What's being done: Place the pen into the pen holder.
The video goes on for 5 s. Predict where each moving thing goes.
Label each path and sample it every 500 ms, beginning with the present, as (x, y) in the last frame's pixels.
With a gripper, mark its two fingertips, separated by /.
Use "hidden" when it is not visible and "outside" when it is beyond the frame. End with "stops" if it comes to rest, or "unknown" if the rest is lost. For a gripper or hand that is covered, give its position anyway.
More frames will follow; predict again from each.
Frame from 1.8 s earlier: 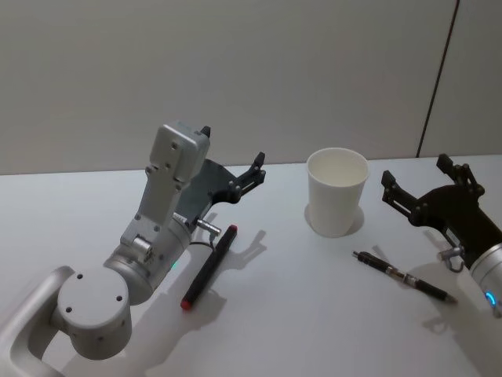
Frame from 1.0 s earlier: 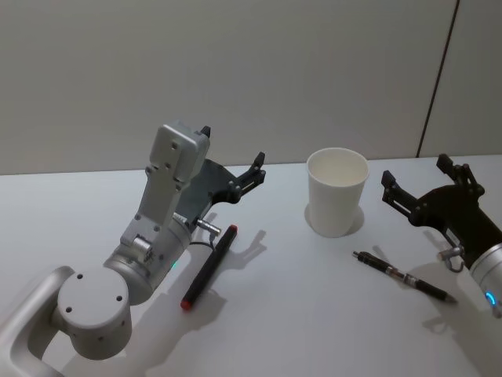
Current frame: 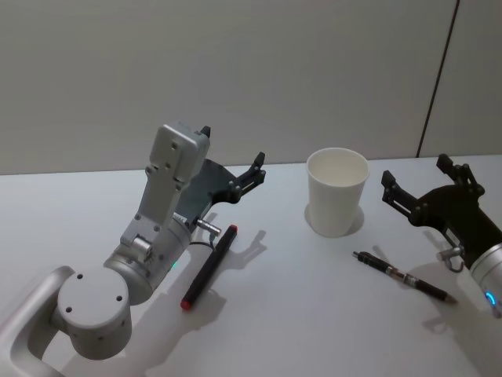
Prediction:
robot's right gripper: (386, 174)/(439, 157) (386, 174)/(439, 157) (386, 174)/(439, 157) (394, 178)/(445, 158) (403, 207)/(451, 183) (403, 245)/(448, 218) (397, 276)/(437, 246) (391, 286)/(430, 254) (391, 287)/(430, 257) (386, 285)/(424, 257) (384, 285)/(422, 257)

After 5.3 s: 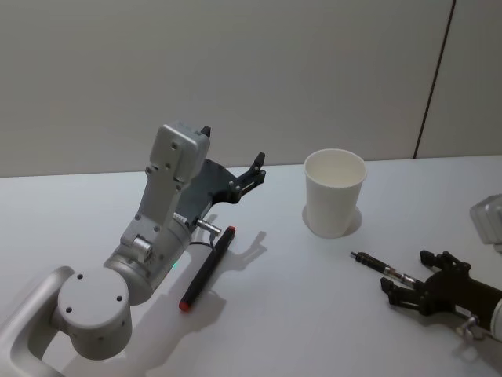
black and silver ballpoint pen: (405, 277) (405, 277) (405, 277) (404, 275) (403, 270) (409, 244) (424, 211) (441, 166) (428, 142) (408, 126) (384, 111)
robot's right gripper: (383, 285)/(420, 257) (379, 284)/(417, 256) (385, 277)/(408, 259) (395, 271)/(402, 265) (397, 268)/(401, 264) (404, 244)/(409, 240) (423, 212)/(428, 209) (443, 167)/(448, 165) (435, 137)/(440, 134) (409, 125)/(414, 122) (385, 109)/(390, 106)

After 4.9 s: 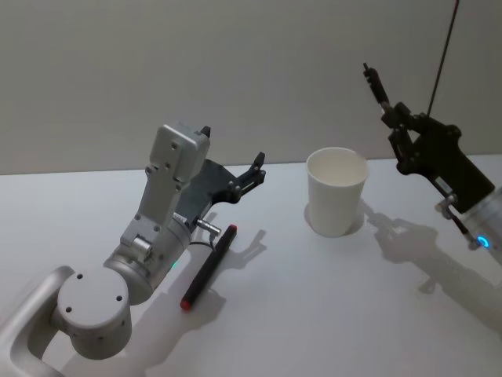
black and silver ballpoint pen: (389, 112) (366, 108) (346, 111) (330, 117) (331, 127) (328, 145) (321, 175) (320, 183) stops
robot's right gripper: (389, 111)/(395, 108) (366, 106)/(372, 103) (346, 108)/(351, 105) (329, 113)/(334, 110) (329, 123)/(334, 120) (328, 129)/(336, 124) (318, 135)/(342, 119) (317, 139)/(355, 114) (337, 136)/(376, 113) (344, 143)/(386, 122) (358, 155)/(403, 136)

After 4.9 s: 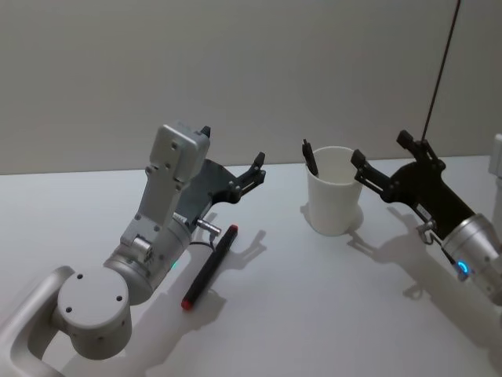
robot's left gripper: (208, 132)/(258, 158) (208, 132)/(258, 158) (208, 132)/(258, 158) (208, 132)/(259, 158) (206, 140)/(257, 166) (201, 162)/(252, 188) (202, 195)/(251, 221) (198, 228)/(247, 253) (195, 250)/(243, 273) (192, 260)/(240, 282) (189, 268)/(236, 287)
robot's right gripper: (355, 153)/(399, 133) (371, 165)/(420, 147) (385, 174)/(438, 157) stops

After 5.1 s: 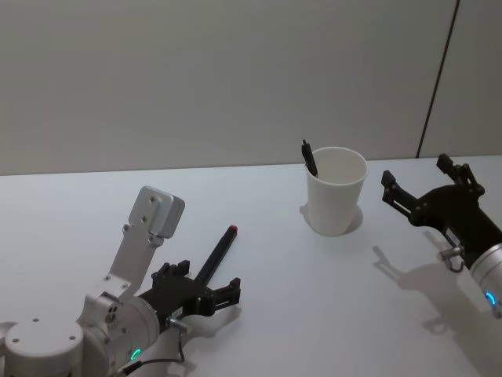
black marker with red ends: (209, 267) (209, 267) (209, 267) (209, 267) (209, 267) (209, 267) (209, 267) (211, 259) (212, 245) (214, 232) (227, 204)
robot's left gripper: (188, 269)/(235, 288) (186, 271)/(233, 290) (184, 271)/(231, 291) (182, 274)/(230, 292) (184, 277)/(229, 294) (190, 280)/(225, 293) (193, 280)/(223, 290) (201, 281)/(211, 284) (200, 278)/(210, 281) (202, 256)/(211, 259) (211, 218)/(220, 221)

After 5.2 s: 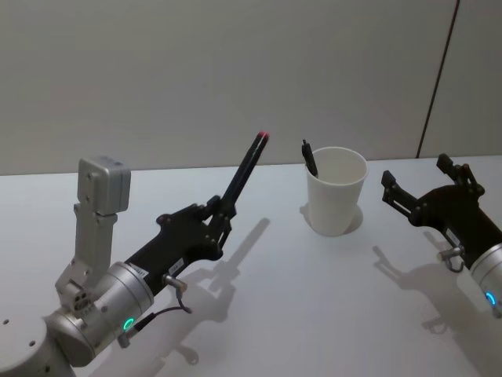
black marker with red ends: (235, 188) (276, 179) (311, 185) (324, 188) (331, 190) stops
robot's left gripper: (222, 205)/(231, 209) (261, 193)/(270, 199) (293, 200)/(301, 208) (306, 205)/(314, 213) (309, 206)/(317, 215) stops
robot's right gripper: (386, 174)/(439, 157) (386, 174)/(439, 157) (386, 174)/(439, 157) (386, 174)/(439, 157) (385, 172)/(438, 156) (399, 177)/(450, 164) (405, 196)/(450, 182) (386, 193)/(423, 182) (381, 190)/(410, 188) (368, 180)/(393, 186) (355, 165)/(380, 176)

